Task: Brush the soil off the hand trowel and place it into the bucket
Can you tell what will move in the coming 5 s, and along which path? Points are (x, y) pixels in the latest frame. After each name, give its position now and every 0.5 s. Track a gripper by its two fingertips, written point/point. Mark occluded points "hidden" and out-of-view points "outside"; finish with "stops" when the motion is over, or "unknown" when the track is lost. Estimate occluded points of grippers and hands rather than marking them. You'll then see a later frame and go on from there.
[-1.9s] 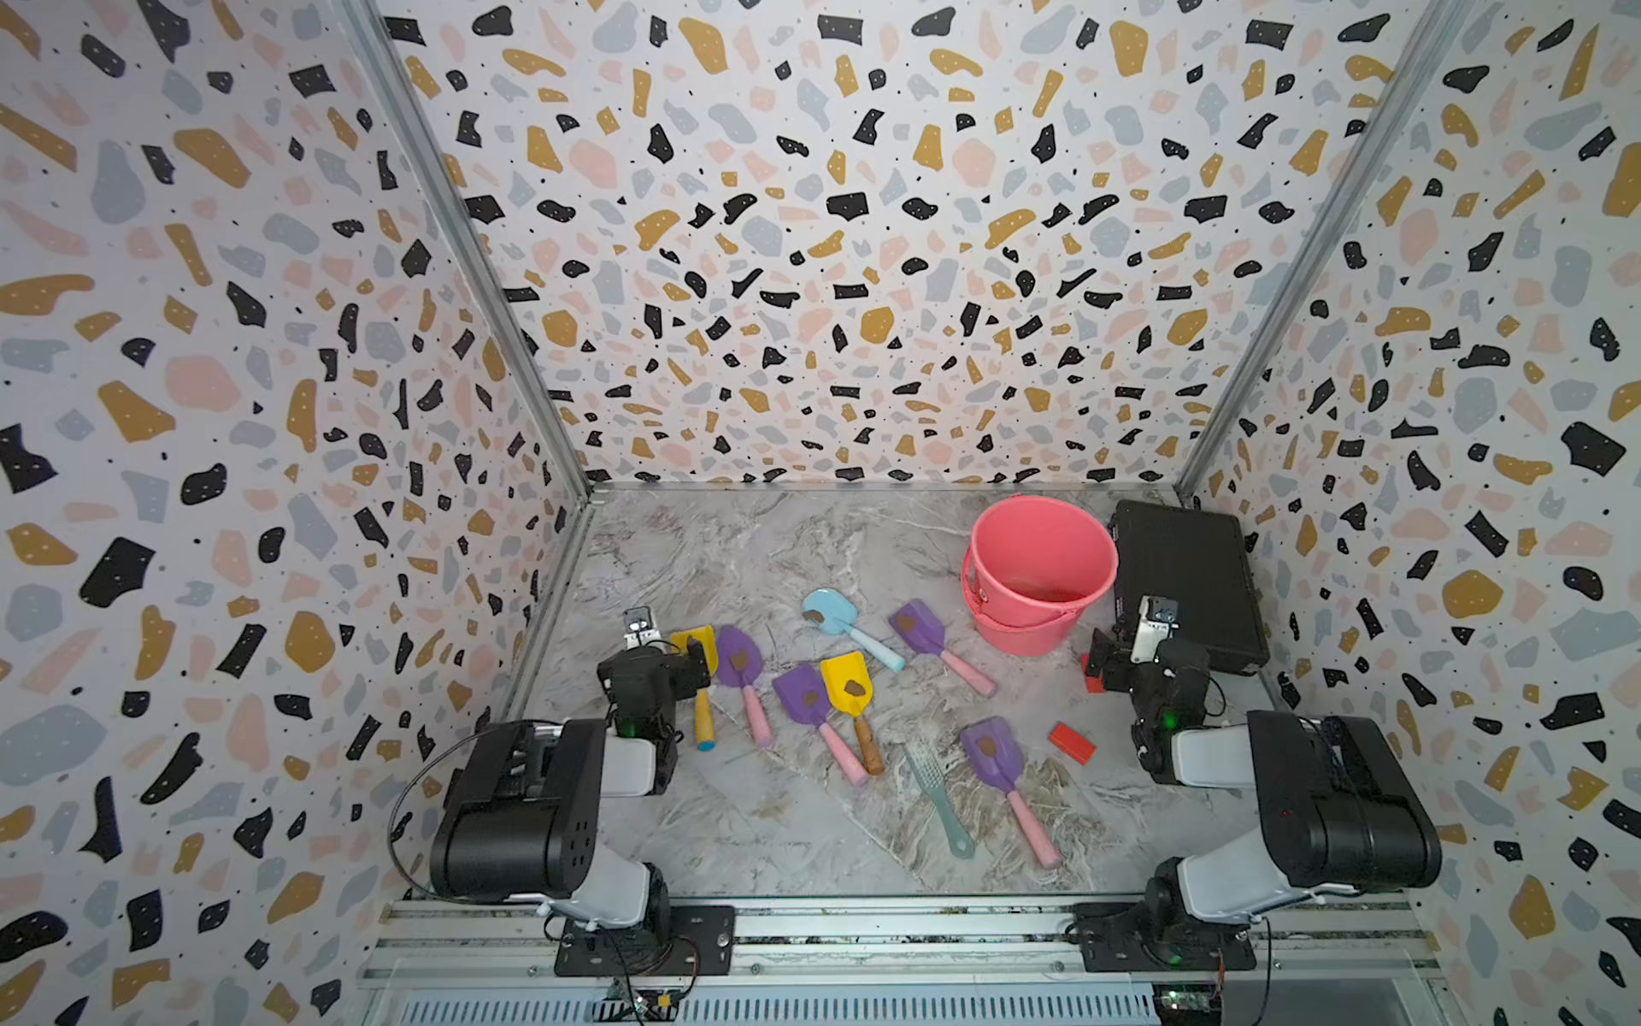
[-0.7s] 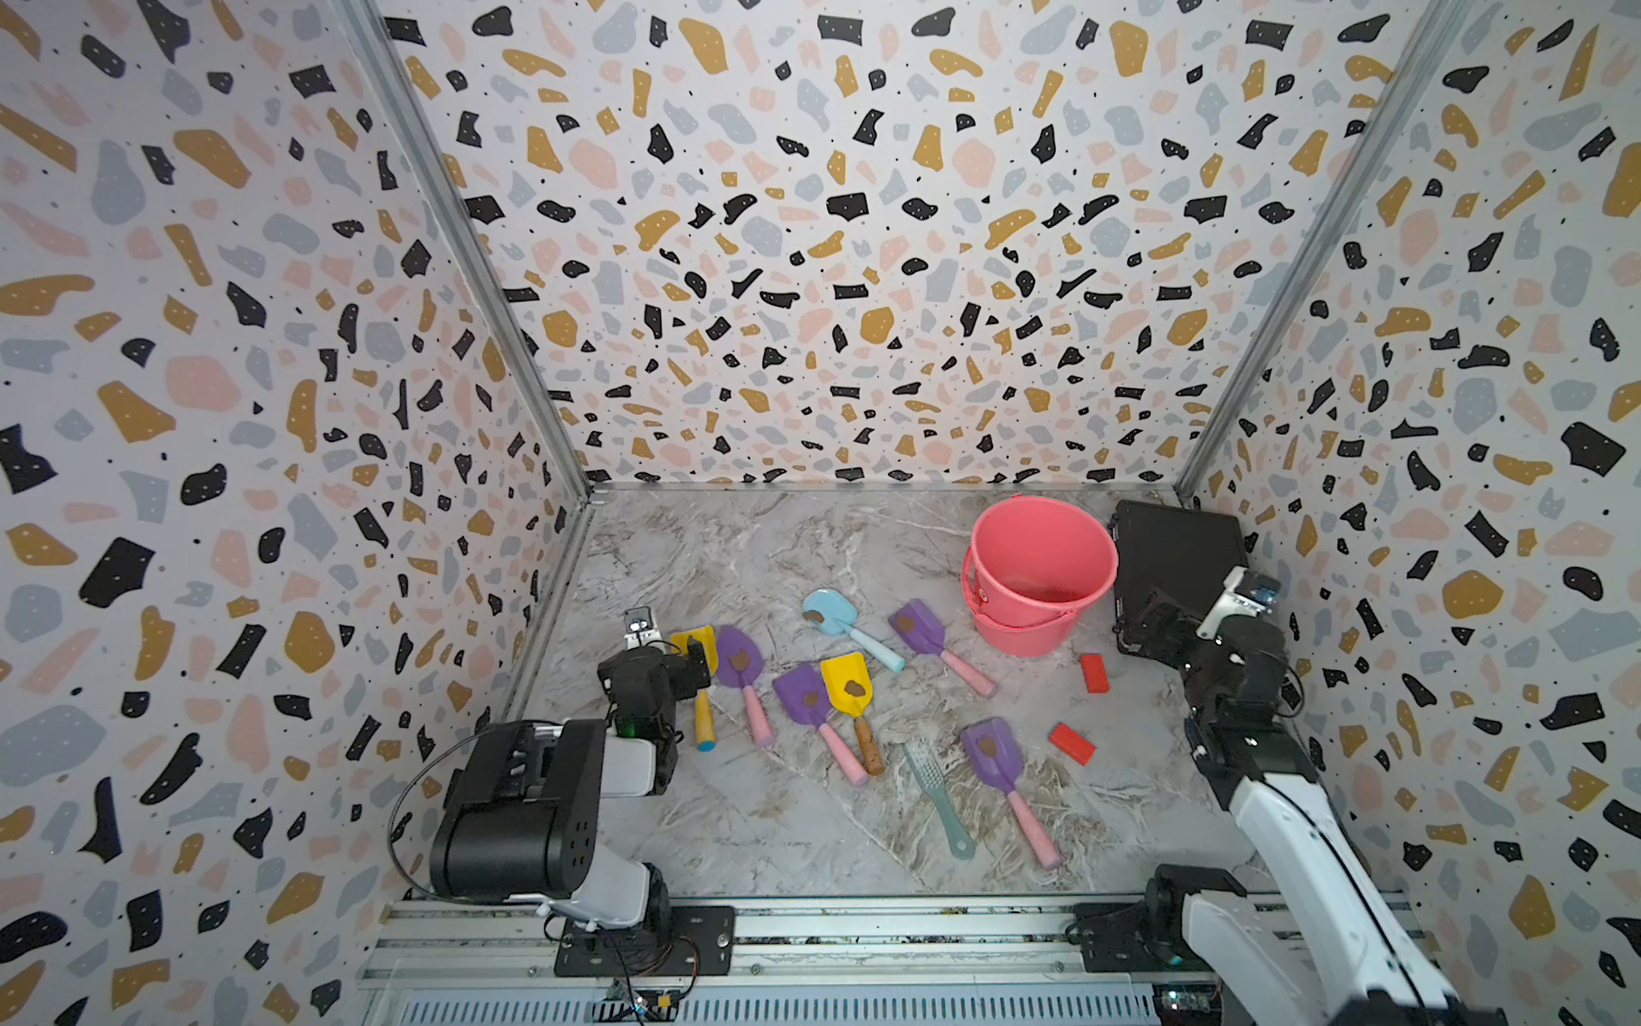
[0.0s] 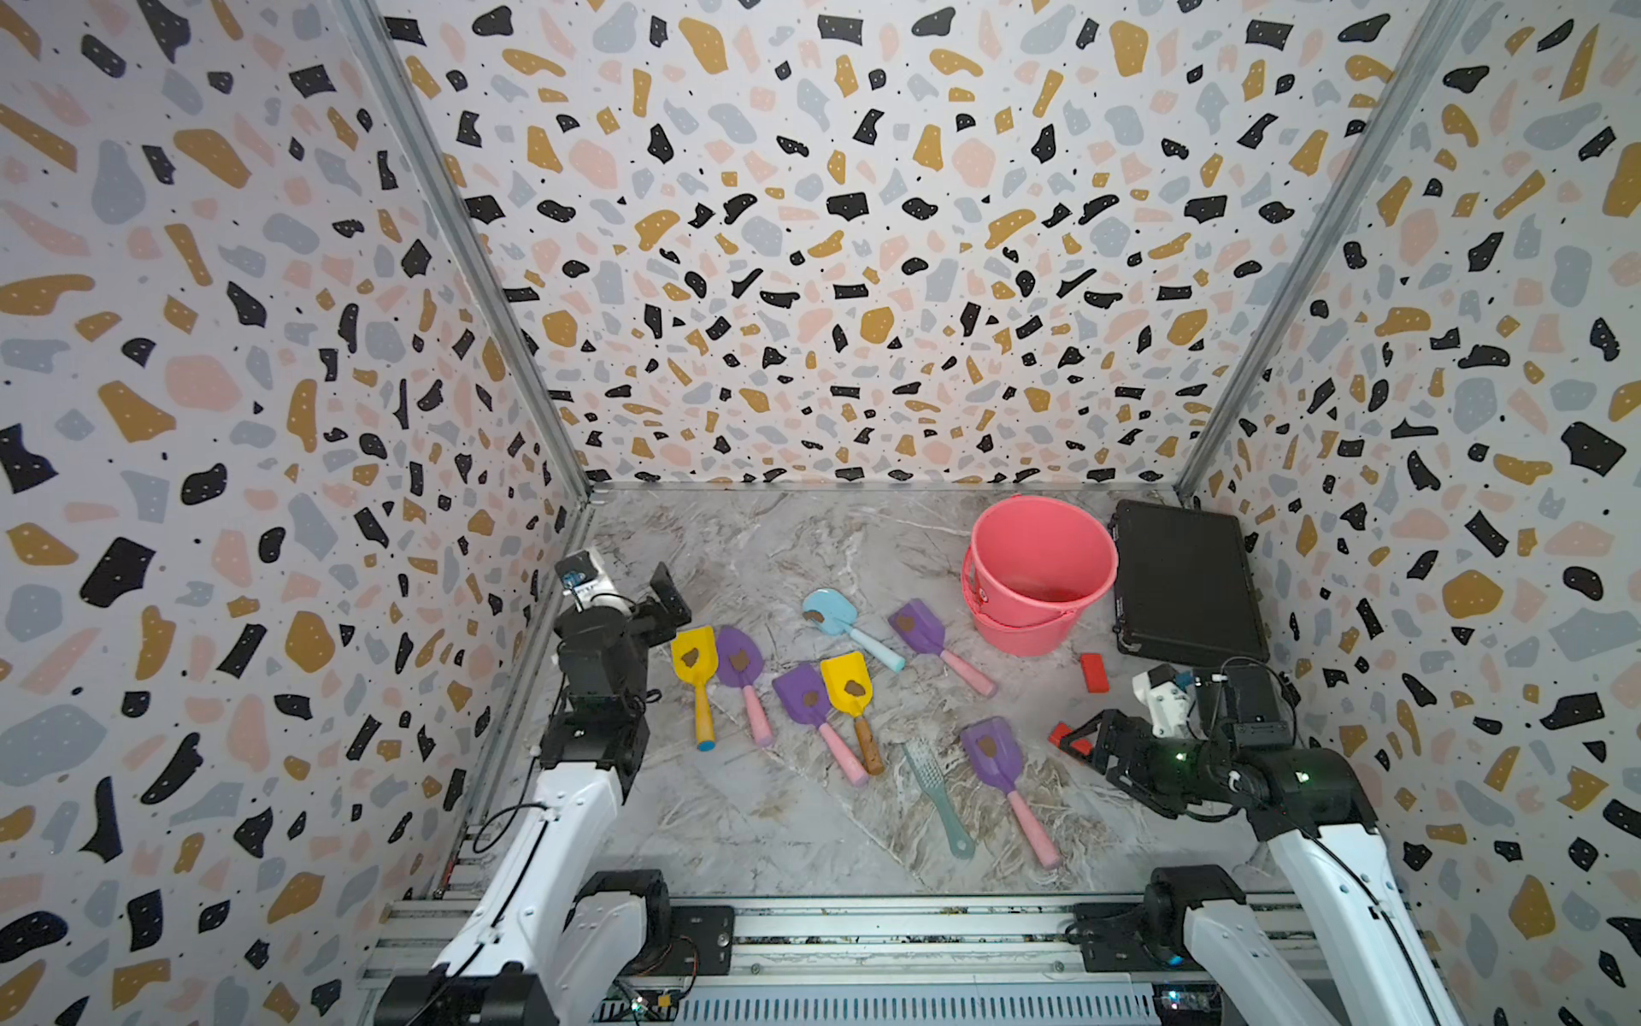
teal brush with white bristles: (938, 798) (938, 798) (938, 798) (938, 798) (938, 798) (938, 798) (946, 754) (947, 724) (946, 716) (949, 706) (902, 622)
robot's left gripper: (599, 594)/(666, 569) (777, 678)/(827, 653) (832, 804)/(870, 764) (808, 812)/(846, 770) (802, 820)/(841, 779) (793, 824)/(832, 782) (809, 793)/(855, 772) (912, 728)/(932, 722) (927, 714)/(941, 707) (948, 708)/(958, 702) (931, 662)/(932, 662)
robot's right gripper: (1059, 744)/(1105, 776) (982, 785)/(1030, 787) (943, 783)/(986, 775) (914, 782)/(948, 774) (918, 788)/(952, 775) (919, 786)/(941, 774) (929, 744)/(952, 741) (928, 686)/(951, 688) (932, 686)/(954, 688) (937, 677)/(959, 679) (945, 647)/(993, 656)

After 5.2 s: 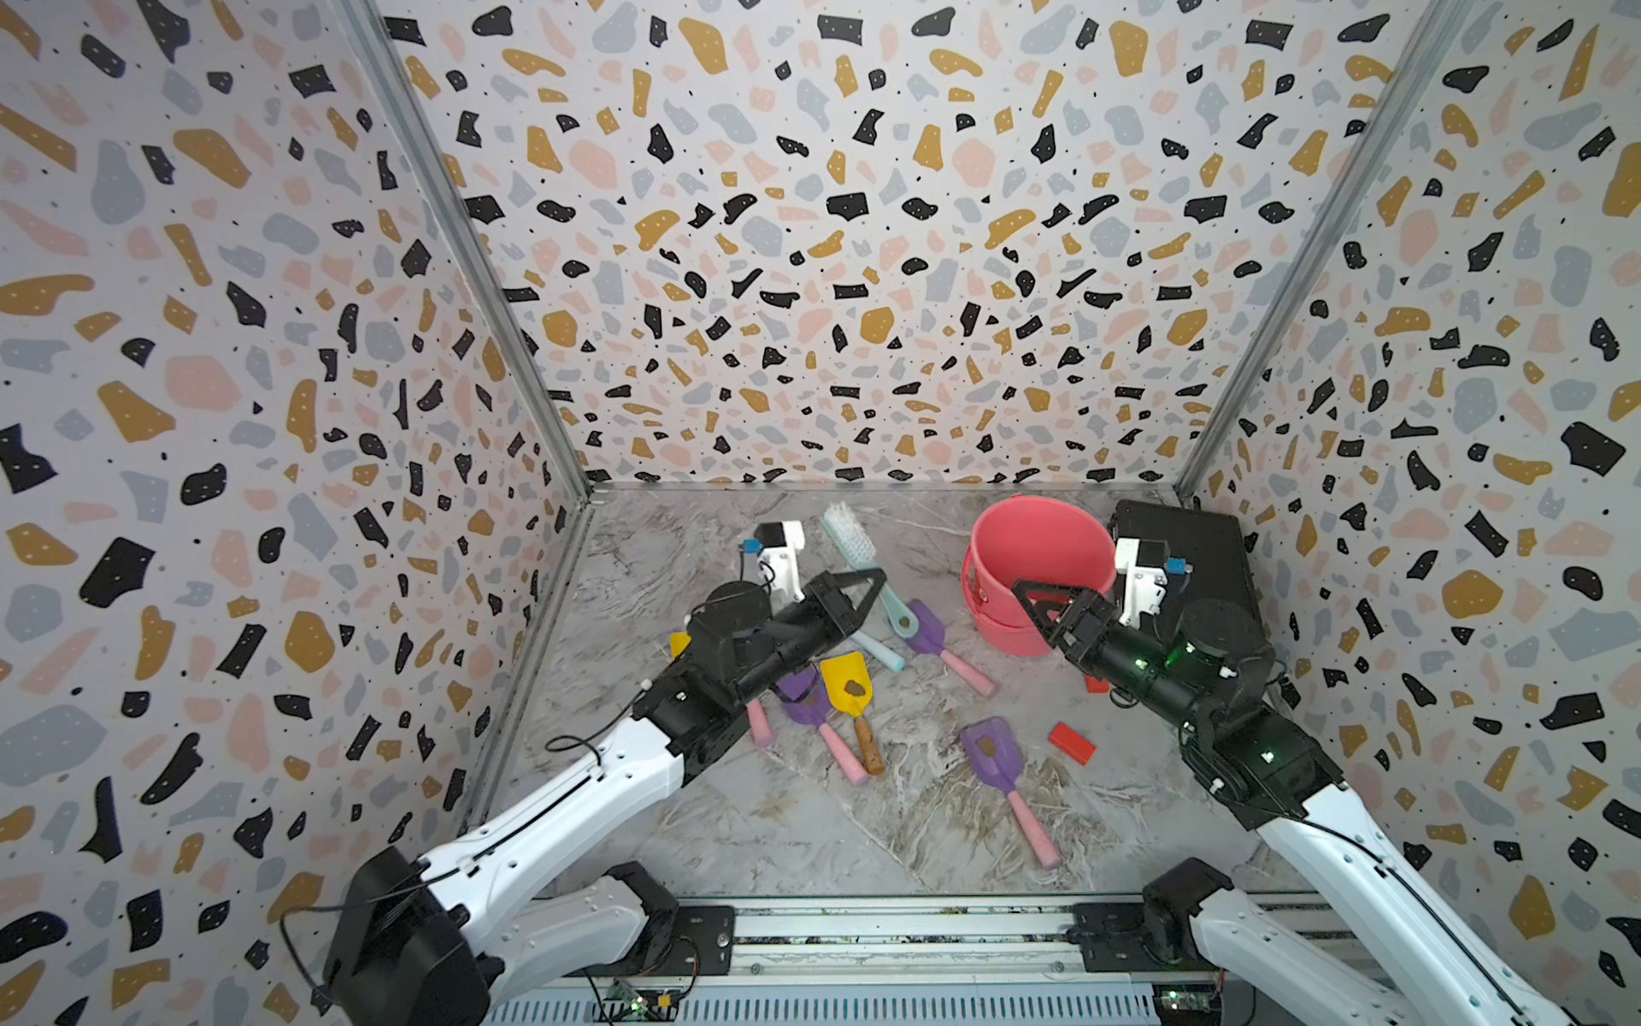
teal brush with white bristles: (869, 569) (852, 510) (856, 510) (858, 512) (872, 518) (941, 551) (964, 623) (962, 623) (959, 623) (956, 623) (964, 591)
yellow trowel with blue-tipped handle: (697, 682) (697, 682) (697, 682) (697, 682) (697, 682) (697, 682) (697, 682) (698, 681) (699, 681) (700, 680) (746, 633)
robot's left gripper: (882, 577)/(883, 576) (867, 515)/(867, 515) (872, 514)/(872, 513) (876, 515)/(876, 515) (876, 541)/(875, 530) (713, 584)/(767, 556) (657, 738)/(713, 700) (679, 741)/(720, 714) (697, 740)/(721, 728) (699, 724)/(714, 719) (734, 691)/(750, 691)
robot's right gripper: (1010, 586)/(1030, 606) (940, 524)/(929, 537) (911, 540)/(901, 550) (891, 541)/(889, 544) (903, 552)/(904, 553) (963, 576)/(966, 576) (978, 640)/(982, 639) (971, 649)/(974, 649) (972, 648)/(975, 648) (976, 644)/(979, 644) (999, 608)/(1002, 606)

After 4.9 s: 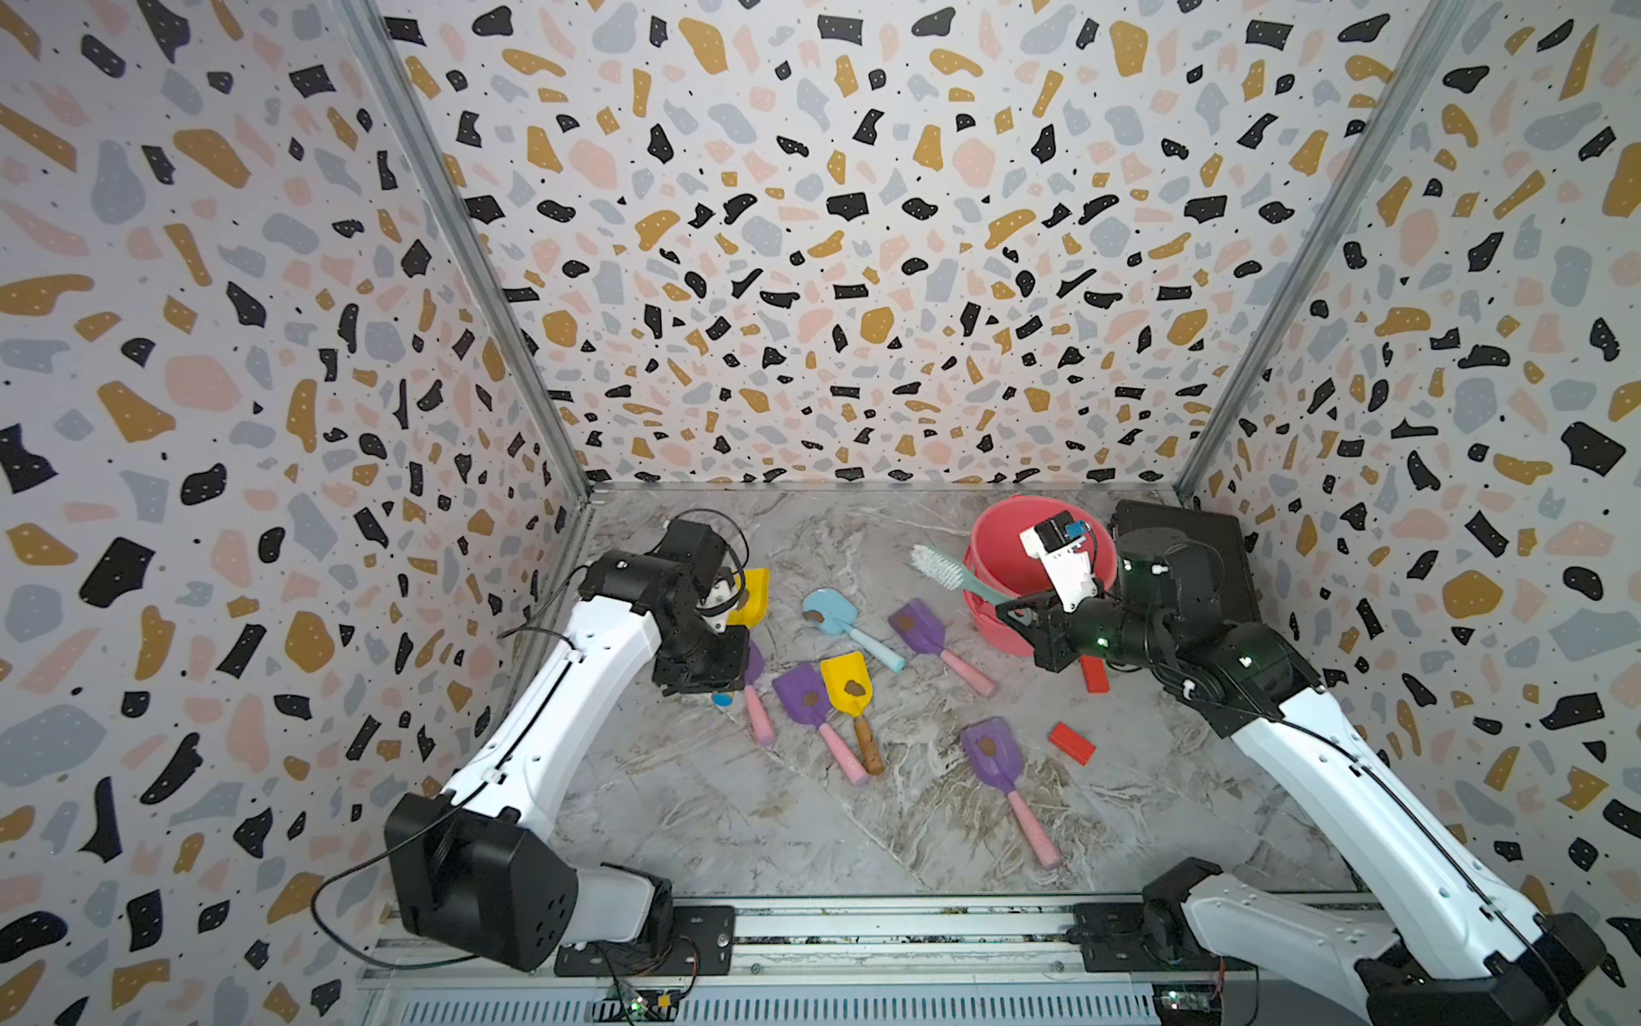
teal brush with white bristles: (972, 582) (910, 644) (877, 664) (873, 674) (867, 682) (879, 679) (903, 705) (915, 705) (912, 697) (941, 685) (934, 684)
yellow trowel with blue-tipped handle: (738, 628) (795, 659) (810, 675) (812, 681) (818, 689) (822, 707) (842, 698) (851, 696) (846, 706) (848, 710) (861, 708)
robot's left gripper: (727, 688)/(743, 687) (759, 712)/(774, 718) (772, 723)/(786, 731) (774, 731)/(789, 739) (772, 736)/(787, 743) (774, 741)/(789, 748) (800, 734)/(814, 743) (806, 729)/(819, 741) (802, 731)/(815, 743) (803, 733)/(816, 746) (815, 735)/(828, 747)
robot's right gripper: (996, 612)/(1000, 610) (953, 664)/(956, 660) (909, 678)/(910, 673) (909, 680)/(909, 675) (896, 685)/(896, 680) (910, 682)/(909, 678) (948, 712)/(947, 708) (957, 706)/(955, 703) (948, 700)/(947, 697) (978, 688)/(976, 684) (963, 675)/(962, 671)

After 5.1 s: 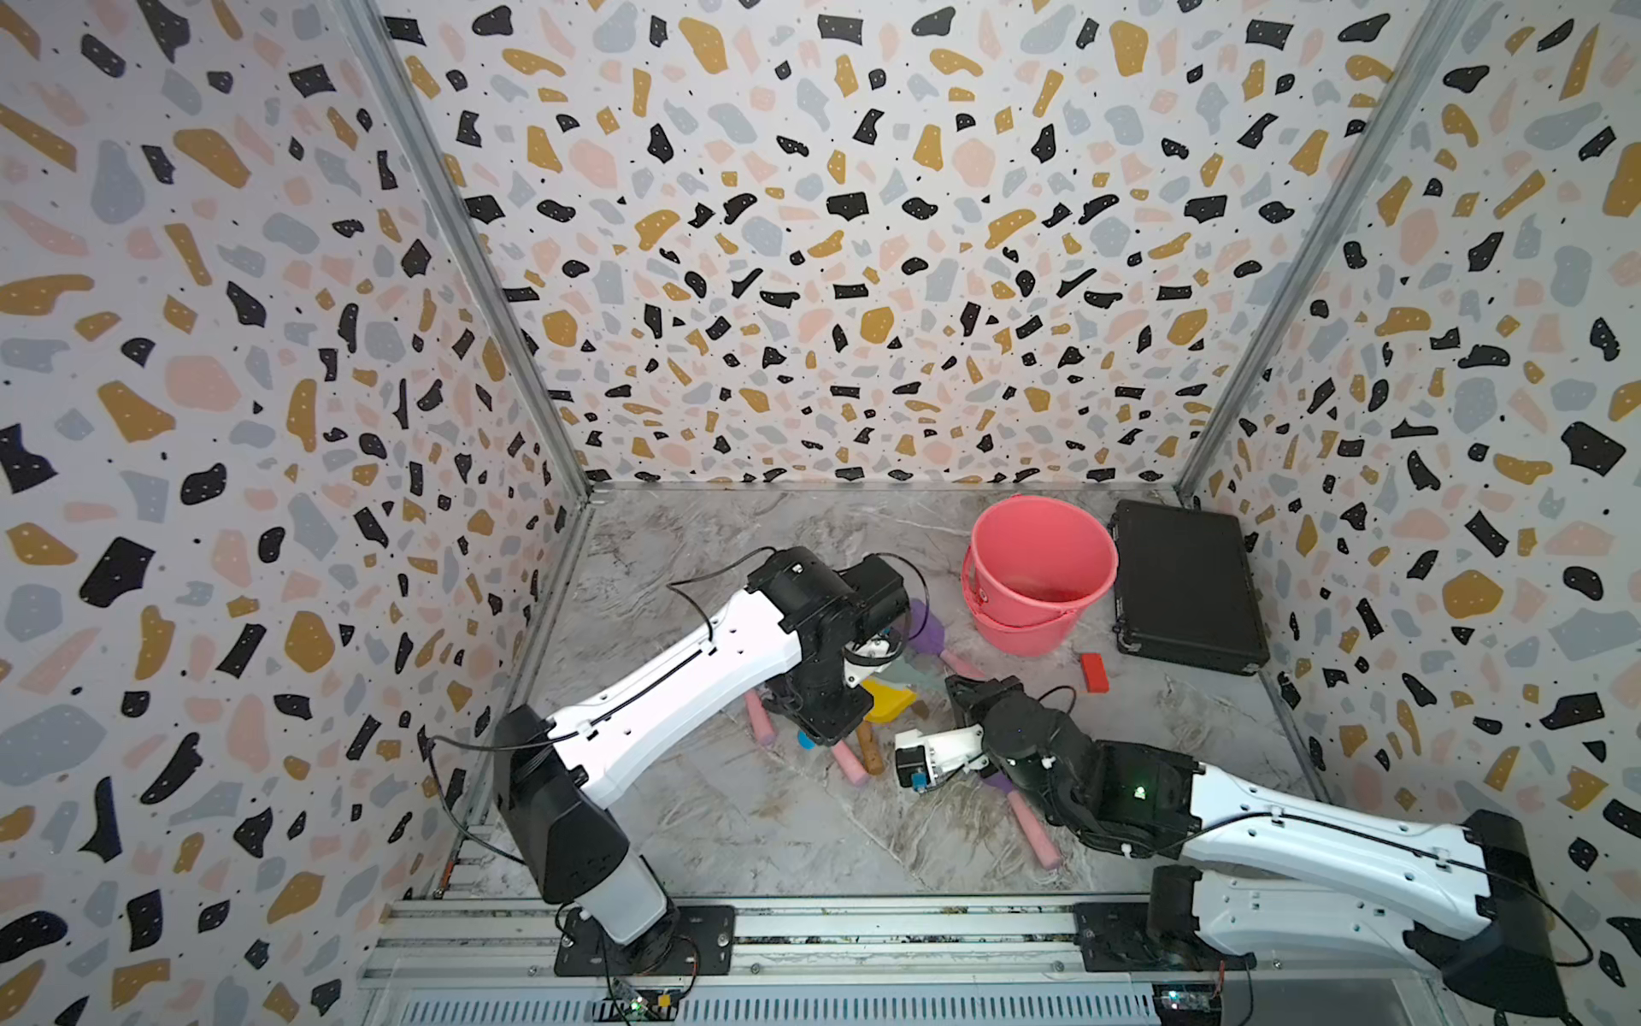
teal brush with white bristles: (931, 685) (934, 673) (960, 624) (945, 622) (914, 634) (933, 606) (923, 618) (938, 596) (981, 574) (1012, 660) (1031, 728)
yellow trowel with blue-tipped handle: (864, 708) (850, 695) (838, 652) (833, 622) (837, 618) (834, 607) (840, 596) (848, 599) (848, 597) (872, 558) (953, 500)
robot's left gripper: (819, 731)/(832, 743) (804, 723)/(817, 734) (792, 673)/(807, 682) (788, 658)/(804, 666) (800, 655)/(815, 663) (791, 665)/(806, 673) (804, 646)/(820, 652) (812, 652)/(827, 658) (805, 657)/(820, 663) (827, 606)/(842, 613) (942, 537)/(956, 536)
robot's right gripper: (952, 683)/(952, 679) (973, 693)/(972, 689) (1001, 596)/(1006, 592) (957, 681)/(960, 681) (900, 649)/(901, 652) (954, 603)/(954, 606) (938, 652)/(939, 654) (928, 619)/(928, 621) (1000, 599)/(1001, 601) (1028, 700)/(1032, 698) (1054, 759)/(1058, 758)

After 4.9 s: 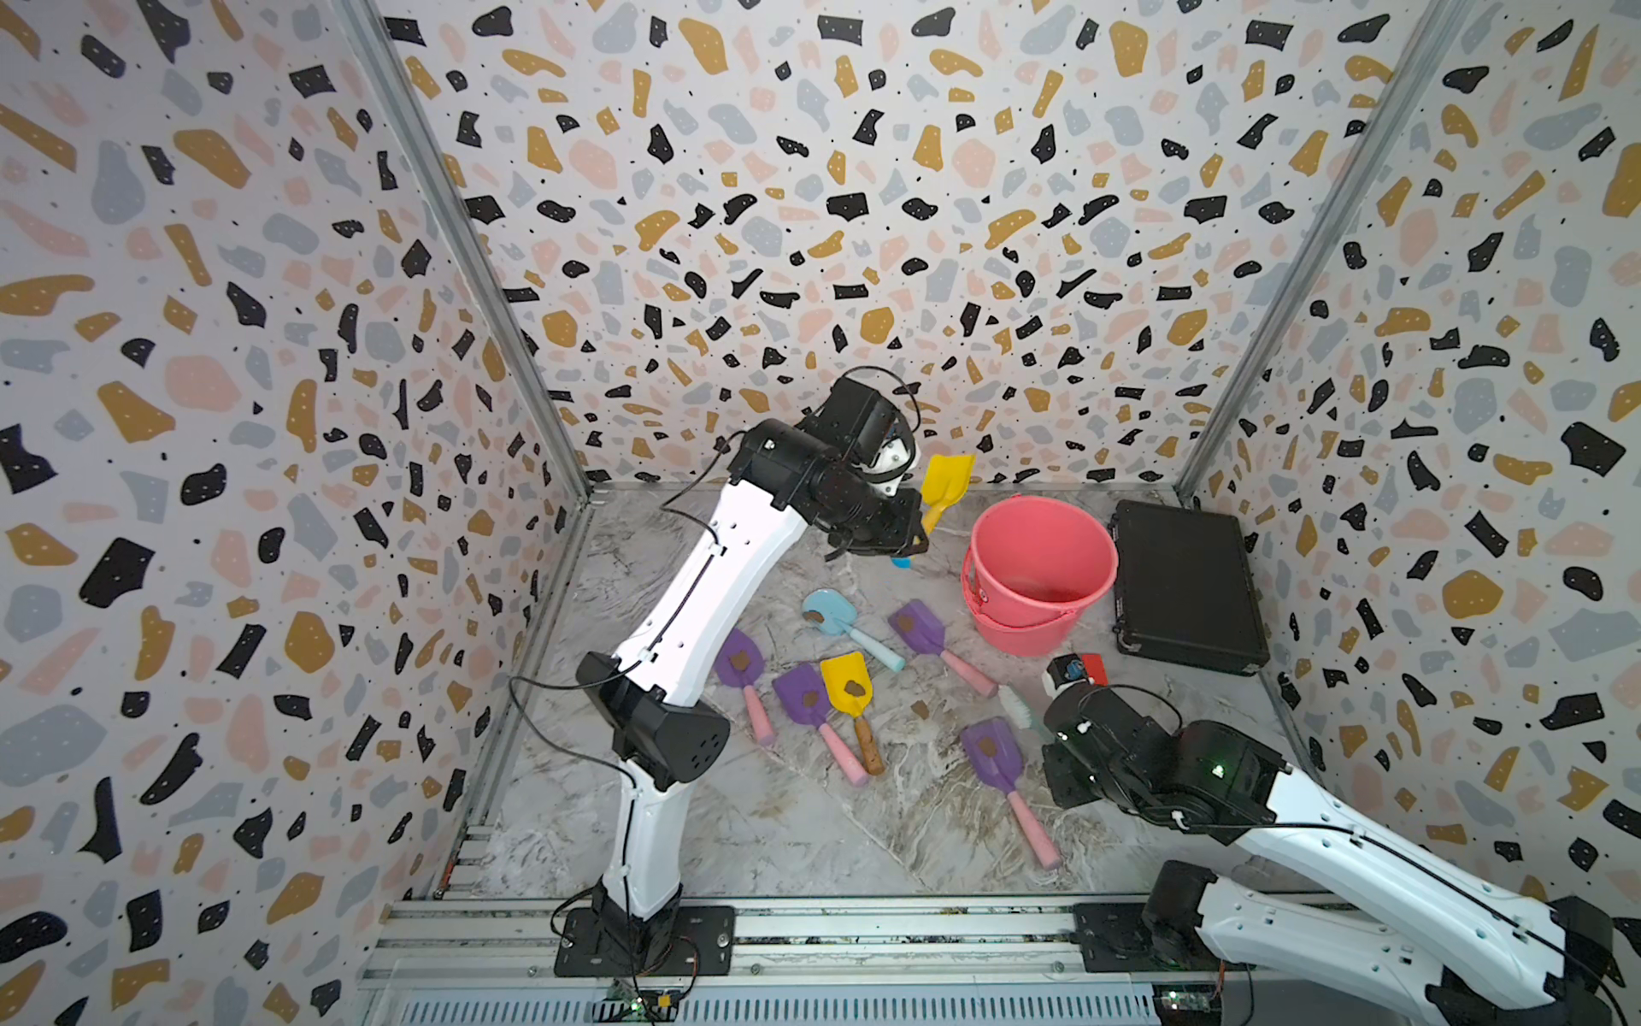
teal brush with white bristles: (1031, 726) (1031, 735) (1048, 736) (1056, 736) (1061, 743) (1068, 744) (1071, 739) (1081, 714) (1006, 690) (956, 677) (928, 672)
yellow trowel with blue-tipped handle: (936, 503) (1024, 487) (1020, 496) (1051, 498) (1045, 544) (1032, 571) (1011, 588) stops
robot's left gripper: (915, 549)/(930, 550) (1036, 525)/(1047, 515) (1042, 528)/(1047, 513) (1079, 522)/(1084, 506) (1084, 564)/(1087, 547) (1069, 592)/(1072, 575) (1084, 567)/(1092, 515) (1029, 520)/(1068, 464) (766, 609)/(817, 587) (669, 723)/(710, 707) (720, 736)/(755, 719)
robot's right gripper: (1053, 754)/(1058, 753) (1043, 767)/(1048, 767) (1055, 770)/(1060, 771) (1063, 771)/(1067, 772) (1067, 776)/(1071, 777) (1077, 777)/(1082, 779) (1081, 776)/(1086, 777) (1091, 752)/(1096, 753) (1022, 726)/(1026, 724) (967, 701)/(970, 699) (952, 703)/(956, 701)

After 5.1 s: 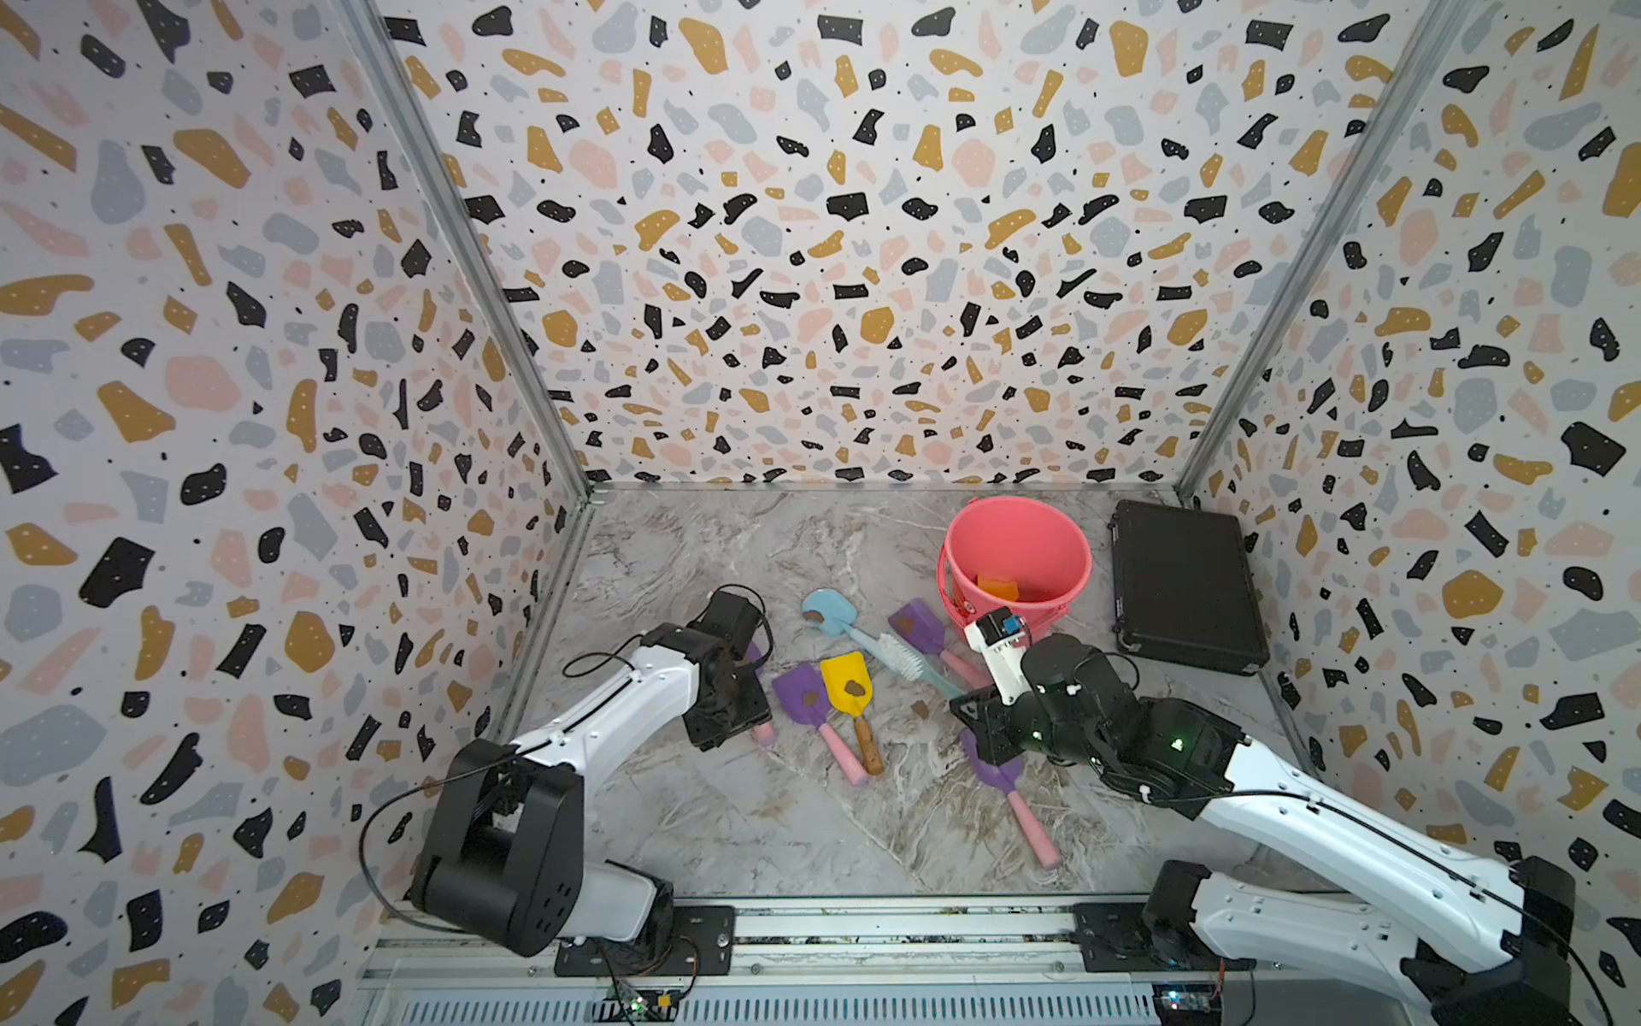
teal brush with white bristles: (926, 672) (927, 672) (944, 672) (954, 670) (933, 693) (905, 730) (903, 727) (920, 709) (944, 694) (938, 722) (964, 675)
pointed purple trowel with pink handle: (744, 680) (744, 680) hidden hidden (813, 689) (843, 714) (841, 724) (838, 742) (858, 739) stops
robot's left gripper: (724, 737)/(759, 721) (744, 741)/(771, 730) (747, 737)/(762, 732) (758, 721)/(775, 719) (787, 767)/(805, 772) (806, 782)/(823, 788) (800, 787)/(817, 794) (791, 794)/(807, 802) (815, 783)/(831, 792) (815, 784)/(831, 793) (807, 770)/(823, 779)
robot's right gripper: (953, 704)/(956, 703) (954, 703)/(958, 702) (979, 705)/(984, 703) (994, 696)/(998, 693) (987, 706)/(989, 701) (942, 737)/(943, 731) (941, 733)/(941, 728) (967, 718)/(968, 714) (985, 711)/(986, 706) (985, 740)/(985, 736) (1007, 696)/(1008, 691)

